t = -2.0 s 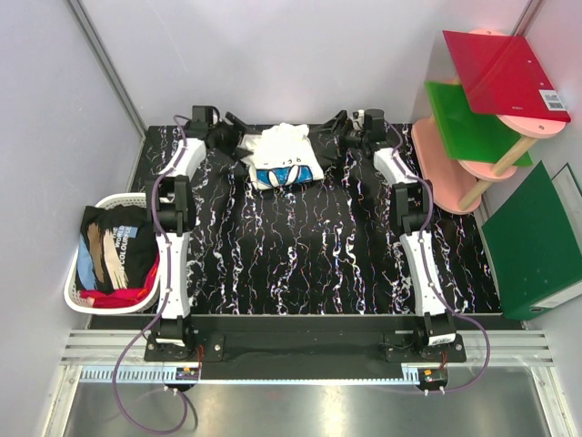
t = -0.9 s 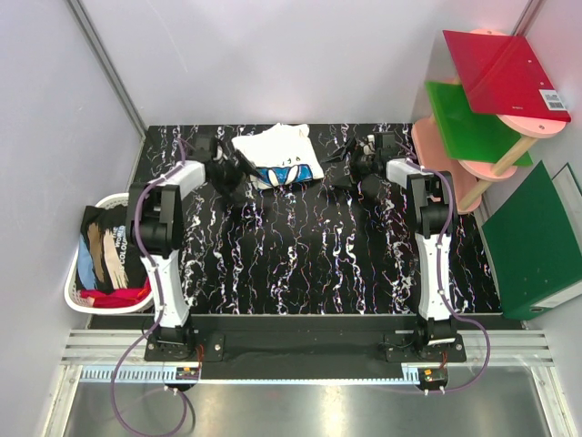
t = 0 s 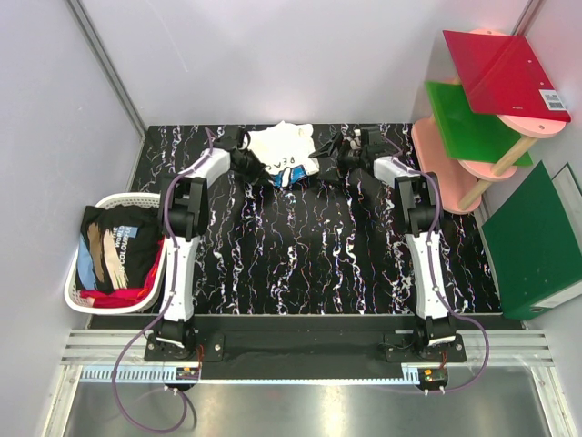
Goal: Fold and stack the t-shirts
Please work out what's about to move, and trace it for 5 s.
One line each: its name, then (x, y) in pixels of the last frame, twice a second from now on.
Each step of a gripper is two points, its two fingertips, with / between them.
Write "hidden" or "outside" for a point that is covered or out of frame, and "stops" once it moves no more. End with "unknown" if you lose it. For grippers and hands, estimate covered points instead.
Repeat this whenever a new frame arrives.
white t-shirt with blue print: (284, 154) (282, 196) (282, 202) (282, 202) (282, 202) (281, 201) (284, 194) (288, 190) stops
robot's left gripper: (274, 183)/(275, 182) (260, 229)/(267, 224) (236, 237)/(262, 224) (229, 216)/(254, 201) (225, 215)/(249, 199) (226, 222)/(249, 206) (226, 224)/(249, 208) (226, 220)/(249, 204) (262, 169)/(262, 169) (295, 185)/(295, 185) (275, 196)/(275, 196)
robot's right gripper: (310, 158)/(318, 178) (312, 166)/(321, 185) (324, 167)/(341, 182) (298, 178)/(322, 179) (297, 191)/(319, 190) (300, 186)/(300, 186) (309, 174)/(309, 174) (316, 169)/(341, 172) (327, 123)/(327, 123) (303, 170)/(303, 170) (302, 165)/(302, 165)

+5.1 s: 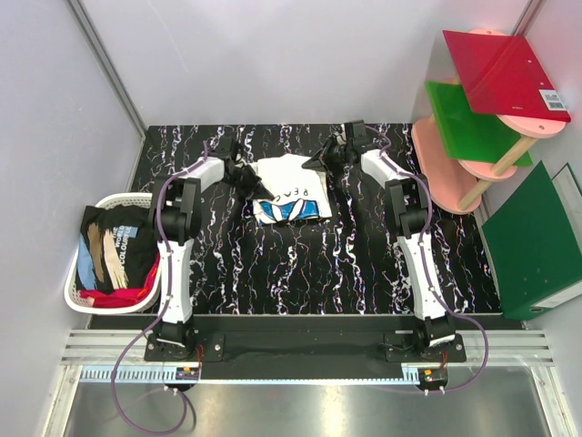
robot's left gripper: (274, 198)/(274, 198) (273, 196)/(273, 196) (279, 166)/(279, 166) (266, 164)/(266, 164) (305, 167)/(305, 167) (287, 202)/(297, 185) (239, 218)/(260, 208) (242, 219)/(256, 213) (252, 212)/(257, 211) (257, 211)/(263, 209) (263, 211)/(263, 211)
robot's right gripper: (303, 167)/(303, 167) (311, 176)/(311, 176) (314, 148)/(314, 148) (323, 148)/(323, 148) (325, 161)/(325, 161) (319, 167)/(319, 167) (290, 173)/(290, 173) (283, 184)/(283, 184) stops

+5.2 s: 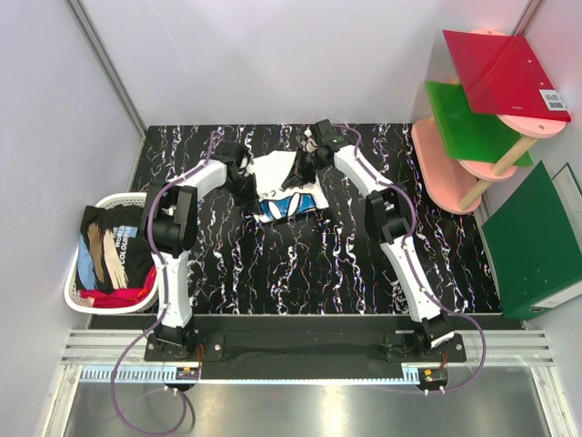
white t-shirt with blue print: (286, 187) (281, 196) (279, 198) (279, 198) (279, 198) (277, 200) (274, 204) (274, 204) (274, 204) (274, 204) (269, 203)
robot's left gripper: (262, 213)/(263, 213) (255, 226)/(257, 225) (245, 226)/(262, 221) (247, 227)/(263, 222) (260, 224)/(260, 224) (255, 227)/(255, 226) (230, 246)/(258, 238) (263, 208)/(263, 208) (252, 222)/(252, 222) (271, 186)/(271, 186) (287, 225)/(287, 225)
robot's right gripper: (283, 188)/(283, 188) (283, 188)/(283, 188) (284, 192)/(284, 192) (284, 192)/(284, 192) (285, 194)/(285, 194) (285, 195)/(285, 195) (285, 196)/(285, 196) (290, 192)/(290, 192) (293, 194)/(293, 194) (311, 159)/(311, 159) (337, 169)/(337, 169)

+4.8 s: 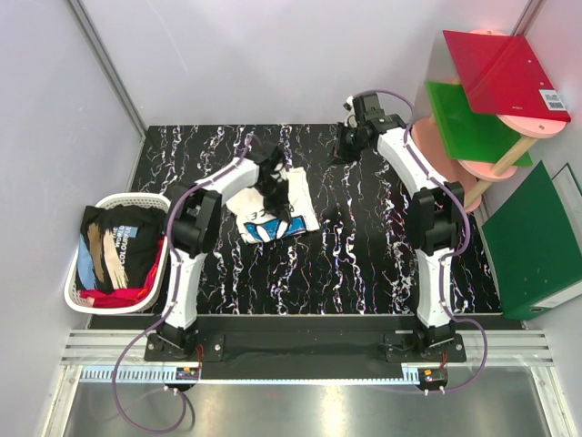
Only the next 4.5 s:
white t-shirt with blue print: (274, 204) (263, 202) (244, 191) (244, 191) (243, 191) (235, 189) (190, 183) (177, 182) (172, 182) (172, 182)
robot's left gripper: (291, 221)/(291, 221) (272, 225)/(272, 225) (234, 213)/(234, 213) (277, 191)/(277, 191) (289, 205)/(289, 205) (273, 195)/(273, 195) (224, 183)/(224, 183) (202, 182)/(202, 182) (193, 183)/(193, 183) (181, 155)/(203, 137)
robot's right gripper: (328, 163)/(328, 163) (338, 168)/(338, 168) (337, 173)/(337, 173) (337, 180)/(337, 180) stops

